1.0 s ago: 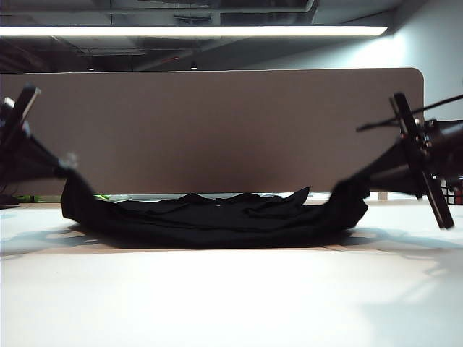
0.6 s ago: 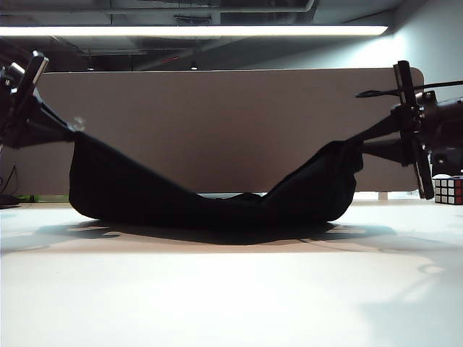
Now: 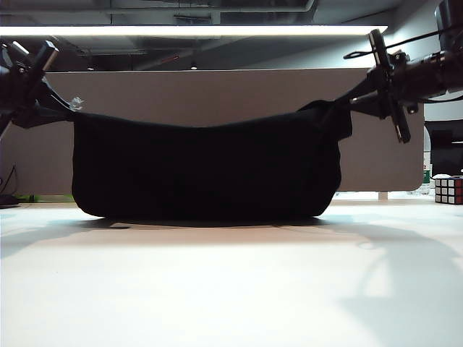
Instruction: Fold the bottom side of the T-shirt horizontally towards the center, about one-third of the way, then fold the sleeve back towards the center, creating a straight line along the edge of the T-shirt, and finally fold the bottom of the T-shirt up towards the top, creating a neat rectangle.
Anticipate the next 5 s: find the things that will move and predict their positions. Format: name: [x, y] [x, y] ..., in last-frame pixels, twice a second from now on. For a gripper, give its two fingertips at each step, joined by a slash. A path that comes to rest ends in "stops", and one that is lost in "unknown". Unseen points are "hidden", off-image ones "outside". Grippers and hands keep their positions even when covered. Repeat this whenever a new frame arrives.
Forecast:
black T-shirt: [210, 169] [210, 174] [209, 178] [208, 182] [210, 186] [223, 200] [225, 203] stops
robot's left gripper: [76, 117]/[77, 115] [100, 127]/[102, 125] [112, 129]/[114, 127] [113, 138]/[115, 137] [108, 147]/[109, 146] [78, 154]/[107, 139] [88, 154]/[119, 138] [113, 110]/[114, 109] [52, 45]/[54, 44] outside/[1, 3] outside
robot's right gripper: [334, 105]/[335, 108] [324, 135]/[325, 137] [319, 146]/[320, 147] [319, 152]/[319, 154] [324, 154]/[325, 155] [329, 136]/[345, 152] [311, 127]/[328, 148] [297, 99]/[297, 100] [317, 36]/[317, 36] [343, 21]/[344, 22] [390, 71]/[391, 73]

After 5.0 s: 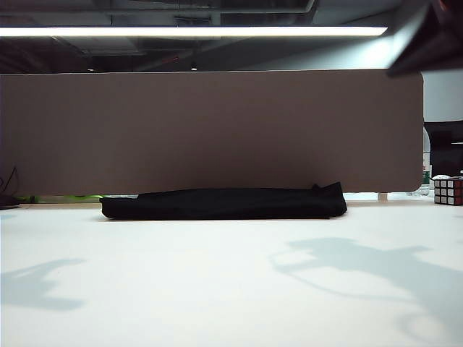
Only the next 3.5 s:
robot's right gripper: [392, 74]/[393, 75] [441, 113]/[443, 113] outside outside outside outside outside outside

